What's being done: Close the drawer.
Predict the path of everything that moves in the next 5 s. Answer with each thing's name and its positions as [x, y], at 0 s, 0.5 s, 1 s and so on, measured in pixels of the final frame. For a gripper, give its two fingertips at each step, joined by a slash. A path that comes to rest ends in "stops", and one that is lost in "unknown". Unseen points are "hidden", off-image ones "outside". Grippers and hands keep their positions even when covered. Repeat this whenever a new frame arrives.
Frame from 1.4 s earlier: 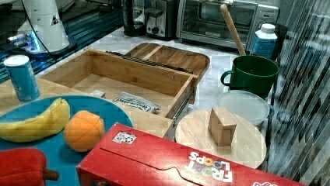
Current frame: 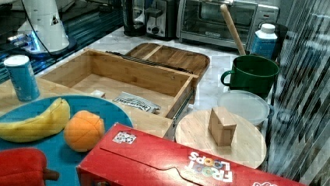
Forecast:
wooden drawer with black handle: [123, 91] [123, 91] [123, 91] [123, 91] [123, 91] [122, 92] [122, 92] [111, 102] [96, 116] [82, 129] [73, 137]
robot gripper: outside outside [165, 28]/[167, 27] [164, 41]/[166, 40] [163, 54]/[165, 52] [156, 60]/[158, 59] [145, 64]/[147, 63] [137, 70]/[139, 69] [124, 82]/[126, 81] [110, 92]/[113, 91] [101, 98]/[104, 96]

